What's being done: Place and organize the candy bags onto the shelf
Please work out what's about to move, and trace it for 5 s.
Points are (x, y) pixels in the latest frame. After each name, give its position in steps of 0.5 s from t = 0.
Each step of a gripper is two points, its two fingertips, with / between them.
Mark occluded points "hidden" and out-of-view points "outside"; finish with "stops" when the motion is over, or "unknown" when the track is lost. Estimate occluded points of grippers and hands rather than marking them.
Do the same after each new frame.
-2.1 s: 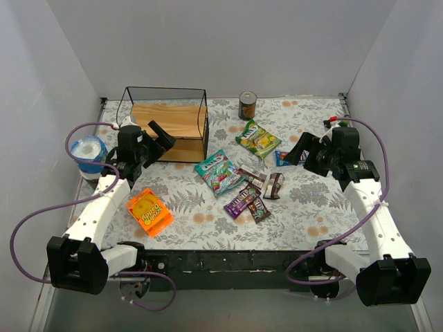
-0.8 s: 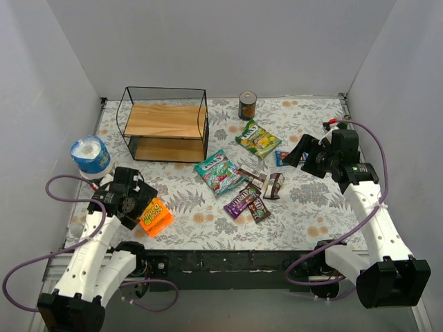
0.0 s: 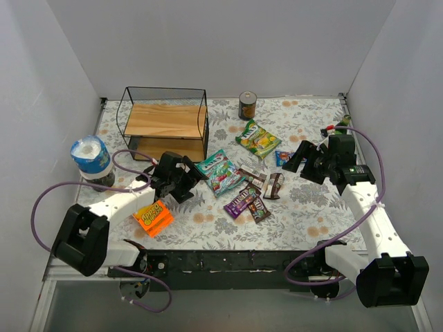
teal candy bag: (219, 172) (219, 172) (220, 172) (218, 173) (205, 174) (195, 162) (187, 149) (180, 124) (179, 115) (179, 119) (185, 119)
robot's left gripper: (193, 194)/(207, 178) (201, 187)/(211, 173) (209, 182)/(212, 177) (205, 183)/(206, 182) (197, 174)/(198, 174) (188, 162)/(189, 162) (182, 152)/(183, 152) (176, 120)/(177, 120) (176, 108)/(177, 108) (165, 118)/(165, 118) (174, 119)/(174, 119)

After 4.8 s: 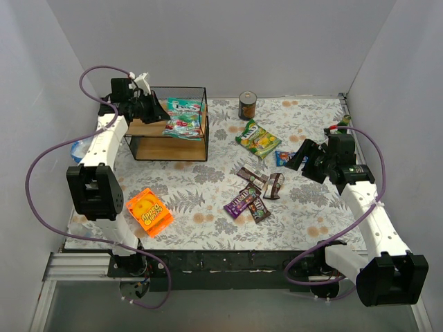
green and yellow candy bag: (258, 139) (258, 139) (258, 139) (258, 139) (258, 139) (258, 139) (254, 145) (244, 171) (238, 182) (233, 183) (227, 188)
purple and brown M&M's pack: (242, 201) (242, 201) (242, 201) (242, 201) (242, 201) (242, 201) (240, 204) (235, 216) (227, 228) stops
purple and brown M&M's pack: (255, 205) (255, 205) (255, 205) (255, 205) (255, 205) (255, 205) (254, 208) (250, 219) (248, 226) stops
brown and white candy pack: (252, 176) (252, 176) (252, 176) (252, 176) (252, 176) (252, 176) (250, 180) (242, 196) (240, 202) stops
robot's left gripper: (170, 118)/(171, 118) (172, 119)/(177, 118) (158, 104)/(178, 100) (167, 116)/(183, 113) (192, 161)/(207, 160) (204, 166)/(222, 158) (207, 165)/(223, 156) (215, 176)/(230, 166) (223, 193)/(237, 183) (218, 193)/(232, 182) (212, 198)/(229, 183)
robot's right gripper: (287, 164)/(302, 172) (287, 164)/(302, 172) (286, 158)/(304, 168) (278, 140)/(293, 148) (269, 133)/(283, 141) (269, 144)/(281, 151) (271, 146)/(271, 147) (264, 174)/(264, 174) (254, 185)/(254, 185) (245, 186)/(245, 186) (239, 188)/(239, 188)

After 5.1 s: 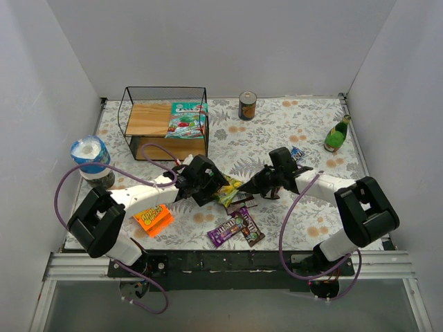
green and yellow candy bag: (226, 189) (224, 188) (224, 188) (226, 175) (222, 156) (211, 130) (170, 99) (158, 82) (154, 99) (154, 110) (152, 115)
robot's left gripper: (213, 198)/(228, 184) (213, 195)/(219, 191) (214, 192)/(216, 190) (216, 176)/(219, 175) (212, 163)/(215, 163) (201, 133)/(204, 134) (165, 96)/(168, 96) (148, 80)/(151, 81) (145, 97)/(147, 98) (146, 107)/(148, 107) (138, 104)/(150, 106)
robot's right gripper: (238, 189)/(238, 189) (236, 192)/(236, 192) (234, 194)/(237, 199) (235, 178)/(245, 192) (259, 164)/(272, 177) (264, 157)/(279, 169) (266, 158)/(280, 169) (267, 157)/(282, 168) (266, 156)/(280, 167) (265, 156)/(278, 168) (263, 156)/(276, 168)

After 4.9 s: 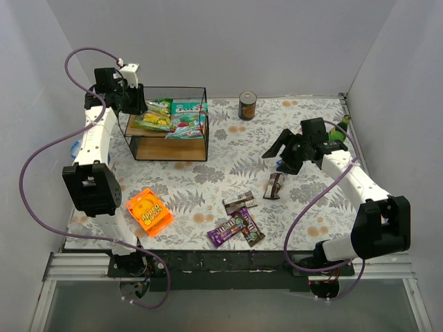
purple and brown M&M's pack: (226, 229) (226, 229) (226, 229) (226, 229) (226, 229) (226, 229) (226, 229) (227, 230) (225, 225) (213, 209) (199, 186)
robot's left gripper: (142, 107)/(148, 108) (142, 93)/(154, 94) (166, 114)/(169, 113) (159, 112)/(175, 108) (190, 167)/(208, 168) (217, 206)/(234, 211) (220, 218)/(231, 221) (221, 227)/(226, 228) (222, 225)/(223, 225) (207, 209)/(208, 209) (193, 189)/(194, 189)
robot's right gripper: (264, 156)/(277, 168) (263, 156)/(275, 167) (262, 158)/(274, 170) (262, 160)/(276, 171) (263, 167)/(278, 177) (262, 169)/(278, 178) (262, 173)/(278, 182) stops

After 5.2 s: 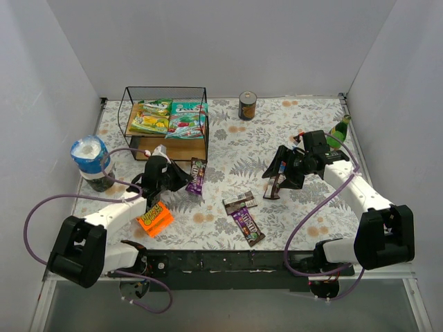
purple and brown M&M's pack: (197, 176) (191, 159) (188, 165) (188, 165) (188, 165) (192, 163) (197, 158) (200, 146) (199, 143) stops
robot's left gripper: (192, 178)/(193, 177) (188, 161)/(188, 160) (185, 163)/(194, 155) (182, 179)/(191, 171) (185, 187)/(191, 177) (189, 180)/(190, 179) (193, 176)/(193, 175) (197, 159)/(197, 159) (196, 159)/(198, 156) (192, 161)/(198, 151) (200, 181)/(212, 170)
robot's right gripper: (263, 176)/(279, 185) (264, 176)/(280, 185) (265, 176)/(280, 185) (265, 178)/(280, 187) (265, 180)/(281, 189) (266, 181)/(282, 189) (267, 180)/(282, 189) (267, 182)/(282, 190) (267, 182)/(282, 190) (267, 185)/(282, 193) (267, 187)/(283, 194)

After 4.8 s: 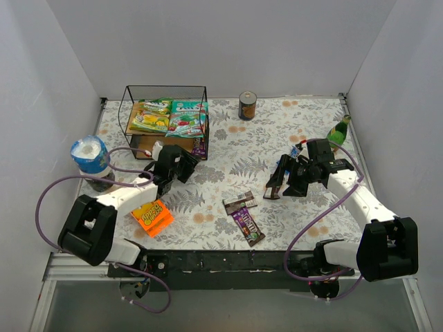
purple and brown M&M's pack: (248, 226) (248, 226) (248, 226) (248, 226) (250, 226) (245, 223) (221, 198) (204, 186) (203, 190) (207, 197) (208, 198)
brown and white candy pack: (239, 203) (239, 203) (239, 203) (240, 199) (241, 198) (241, 197) (240, 191) stops
robot's left gripper: (193, 170)/(200, 159) (219, 201)/(235, 198) (236, 201)/(243, 202) (235, 209)/(242, 212) (240, 210)/(243, 212) (233, 213)/(234, 213) (207, 180)/(208, 180) (187, 182)/(188, 181) (187, 194)/(188, 194) (189, 199)/(191, 198) (190, 201)/(192, 200)
robot's right gripper: (267, 185)/(283, 193) (262, 200)/(278, 204) (265, 214)/(281, 218) (265, 214)/(281, 219) (266, 216)/(281, 221) (266, 215)/(282, 221) (266, 214)/(281, 220) (265, 212)/(280, 217) (264, 210)/(280, 216) (231, 189)/(243, 189) (224, 197)/(233, 196)

